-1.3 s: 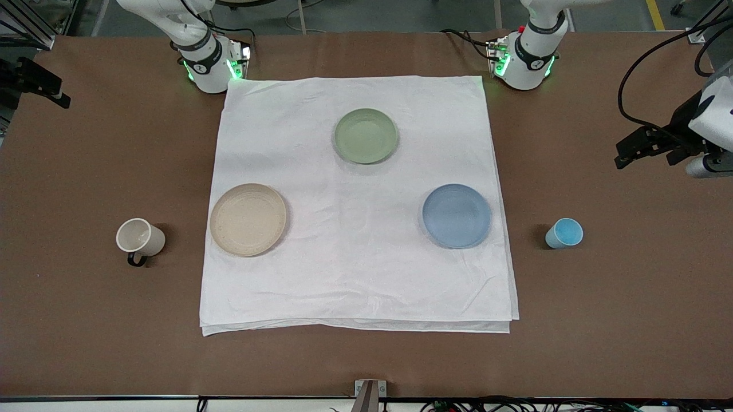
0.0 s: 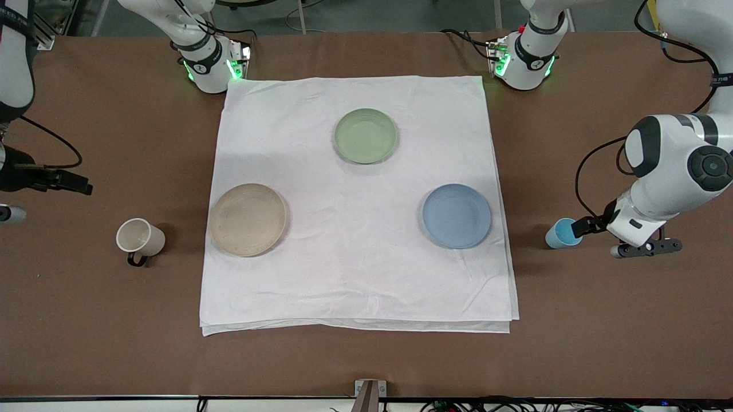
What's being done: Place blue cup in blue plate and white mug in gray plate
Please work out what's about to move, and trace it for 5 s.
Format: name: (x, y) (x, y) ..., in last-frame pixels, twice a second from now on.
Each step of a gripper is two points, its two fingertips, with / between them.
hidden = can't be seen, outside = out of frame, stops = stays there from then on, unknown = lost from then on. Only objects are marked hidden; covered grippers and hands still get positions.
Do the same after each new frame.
blue cup: (564, 233) (564, 233) (562, 233) (523, 223) (485, 212) (460, 207) stops
white mug with black handle: (140, 239) (140, 239) (140, 239) (141, 239) (142, 238) (144, 237) (147, 235) (157, 227) (198, 214) (239, 207) (240, 207)
robot's left gripper: (577, 235)/(611, 230) (576, 230)/(606, 226) (572, 233)/(583, 231) (556, 234)/(557, 234) (496, 216)/(497, 216) (470, 207)/(471, 207) (461, 211)/(475, 209) (490, 214)/(526, 205) (570, 206)/(615, 197) (603, 176)/(653, 172) (620, 142)/(668, 137)
robot's right gripper: (48, 187)/(89, 190) (80, 225)/(113, 231) (97, 248)/(128, 254) (111, 255)/(140, 260) (120, 255)/(148, 259) (131, 251)/(154, 255) (143, 253)/(146, 254) (155, 247)/(158, 247) (202, 236)/(205, 236) (242, 225)/(244, 225) (239, 227)/(242, 227)

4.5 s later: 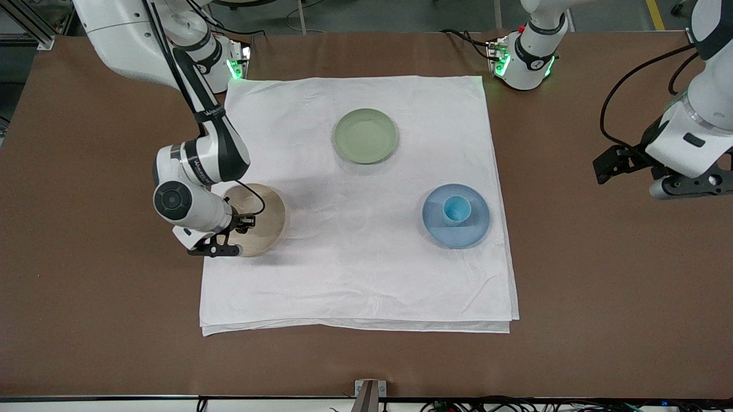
robot's left gripper: (601, 180)/(651, 175) (618, 143)/(666, 137) (616, 131)/(663, 126) (603, 133)/(650, 130) (604, 135)/(651, 132) (605, 133)/(652, 130) stops
robot's right gripper: (241, 225)/(243, 225) (239, 227)/(242, 227) (240, 228)/(243, 228) (234, 227)/(250, 228) (220, 224)/(251, 226) (162, 225)/(198, 223) (90, 189)/(130, 188) (50, 173)/(95, 172) (54, 168)/(98, 168) (45, 140)/(89, 141) (55, 135)/(100, 134)

